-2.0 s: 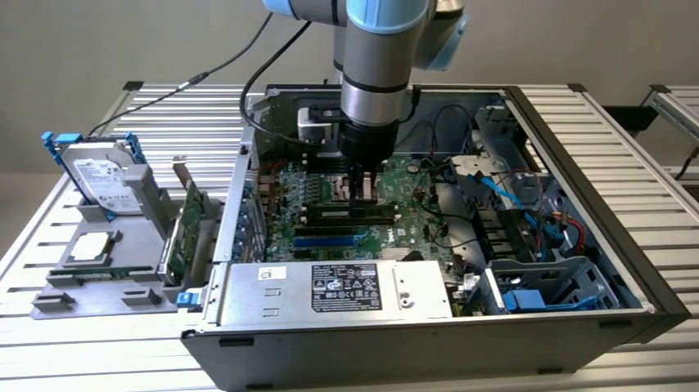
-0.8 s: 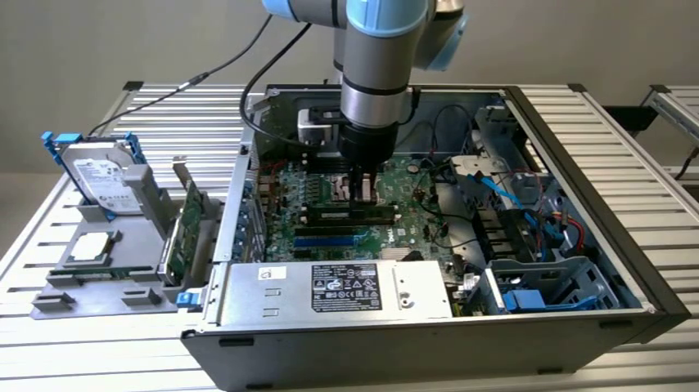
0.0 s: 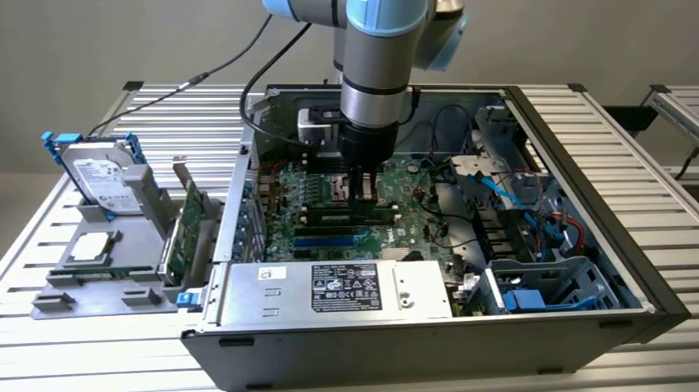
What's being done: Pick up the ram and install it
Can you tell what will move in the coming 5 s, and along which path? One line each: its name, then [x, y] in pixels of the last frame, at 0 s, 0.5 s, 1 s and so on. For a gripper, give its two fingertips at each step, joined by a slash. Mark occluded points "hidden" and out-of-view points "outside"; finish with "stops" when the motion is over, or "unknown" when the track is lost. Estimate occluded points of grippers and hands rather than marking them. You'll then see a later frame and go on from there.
gripper: [355, 207]/[356, 222] [355, 200]/[357, 217] [355, 194]/[357, 210] [355, 196]/[357, 208] [356, 201]/[356, 204] [356, 202]/[356, 202] [356, 202]/[356, 202] [355, 203]/[356, 204] [355, 207]/[355, 207] stops

